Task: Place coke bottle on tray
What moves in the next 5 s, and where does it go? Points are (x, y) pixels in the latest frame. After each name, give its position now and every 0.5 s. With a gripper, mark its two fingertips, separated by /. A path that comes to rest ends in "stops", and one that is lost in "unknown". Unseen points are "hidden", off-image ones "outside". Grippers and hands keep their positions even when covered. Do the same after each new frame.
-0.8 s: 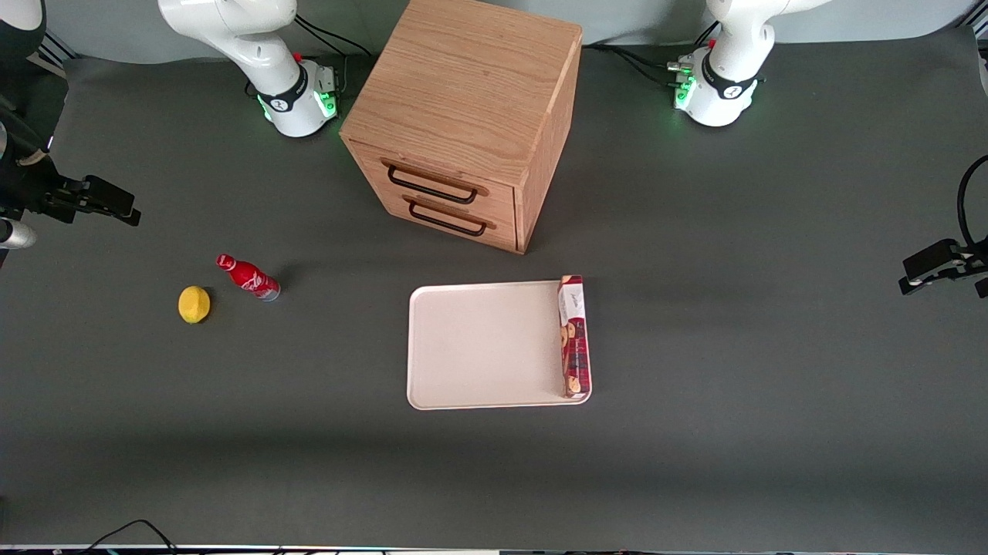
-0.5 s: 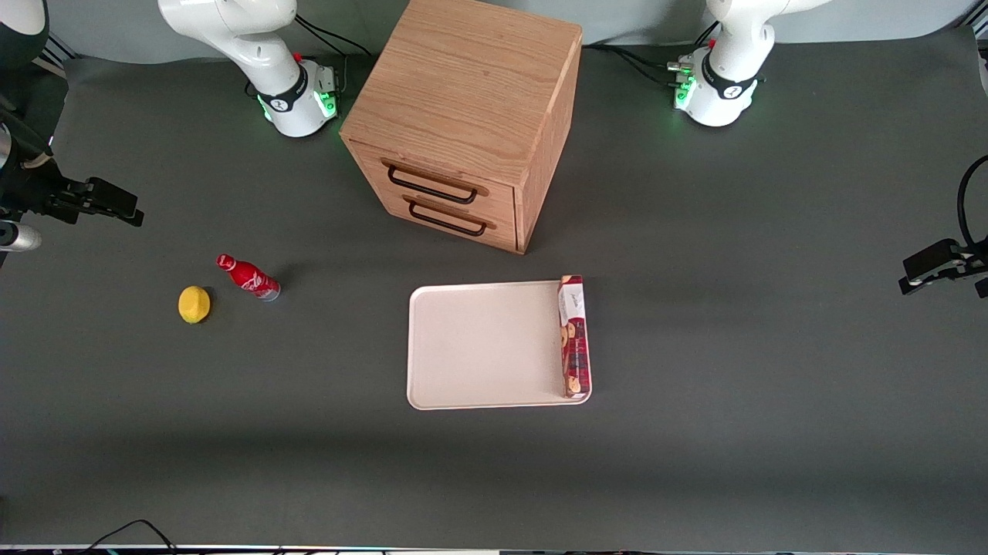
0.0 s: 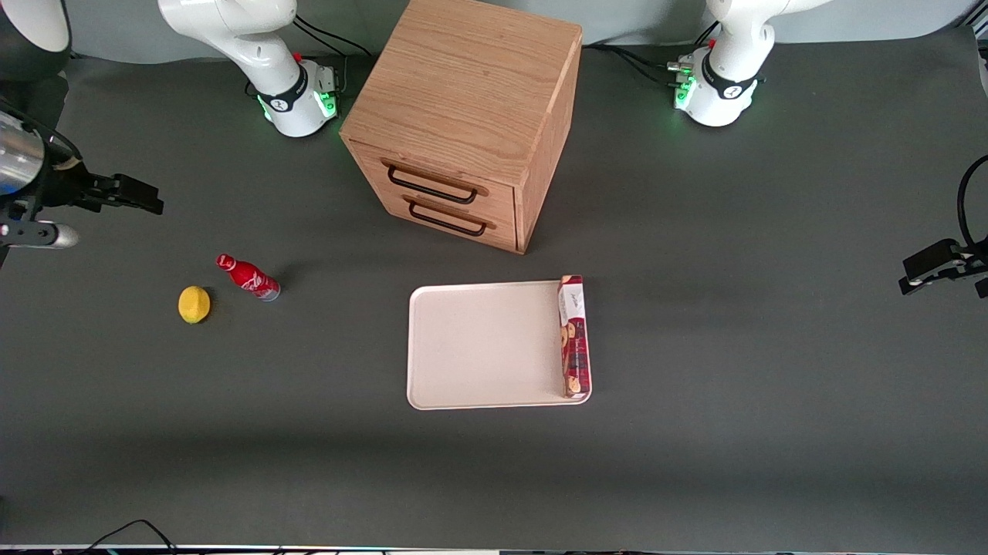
red coke bottle: (250, 279) (250, 279) (250, 279) (250, 279) (244, 280) (243, 279) (260, 271) (296, 275) (383, 312) (425, 330) (425, 331)
gripper: (104, 207)/(160, 209) (177, 236)/(222, 239) (209, 250)/(249, 252) (211, 259)/(247, 261) (225, 263)/(239, 264) (195, 261)/(210, 262) (119, 217)/(140, 216) (272, 255)/(292, 257) (379, 310)/(395, 315) (405, 317)/(419, 322) (405, 317)/(430, 327)

